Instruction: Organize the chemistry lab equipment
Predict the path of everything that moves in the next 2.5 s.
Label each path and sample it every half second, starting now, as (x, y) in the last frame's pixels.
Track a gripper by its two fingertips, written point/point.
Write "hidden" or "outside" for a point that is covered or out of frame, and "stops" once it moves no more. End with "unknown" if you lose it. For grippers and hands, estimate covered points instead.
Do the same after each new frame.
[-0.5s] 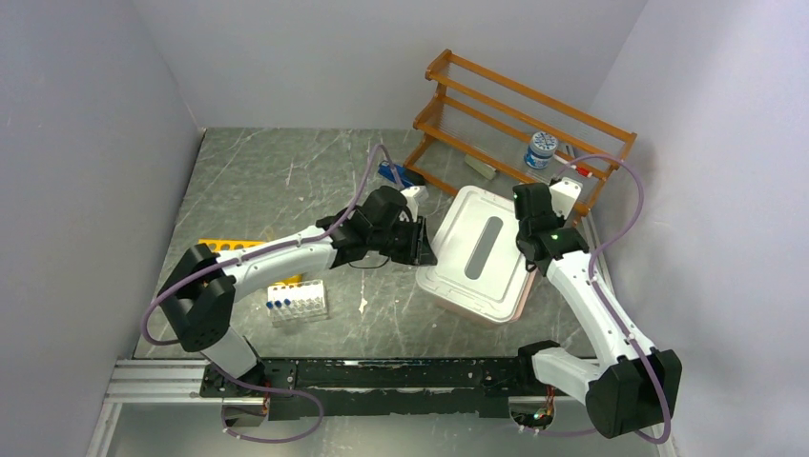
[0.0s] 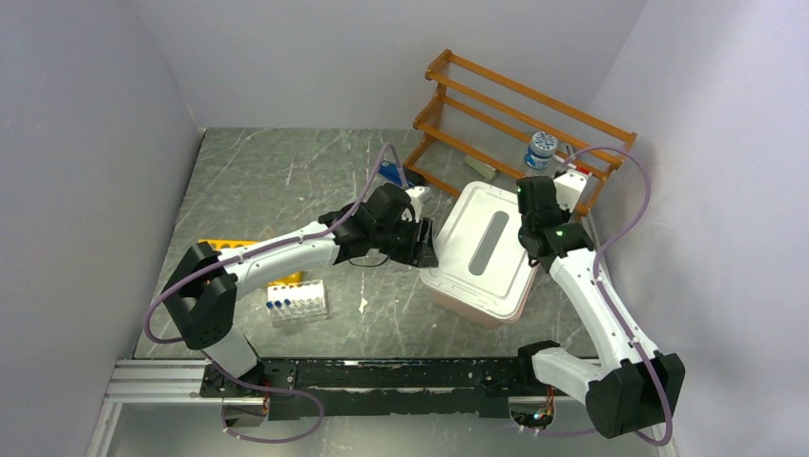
white bin lid with grey handle: (487, 249) (490, 251) (492, 252) (484, 247) (475, 243) (466, 239)
pinkish plastic bin: (483, 264) (483, 264) (487, 264) (480, 260) (472, 256) (464, 252)
robot's left gripper: (422, 259)/(437, 264) (427, 261)/(440, 266) (428, 262)/(442, 268) (410, 248)/(426, 253) (383, 210)/(415, 218) (245, 210)/(285, 214)
robot's right gripper: (545, 226)/(551, 228) (547, 233)/(552, 235) (546, 231)/(552, 235) (518, 212)/(523, 214) (514, 198)/(550, 216) (544, 206)/(583, 228)

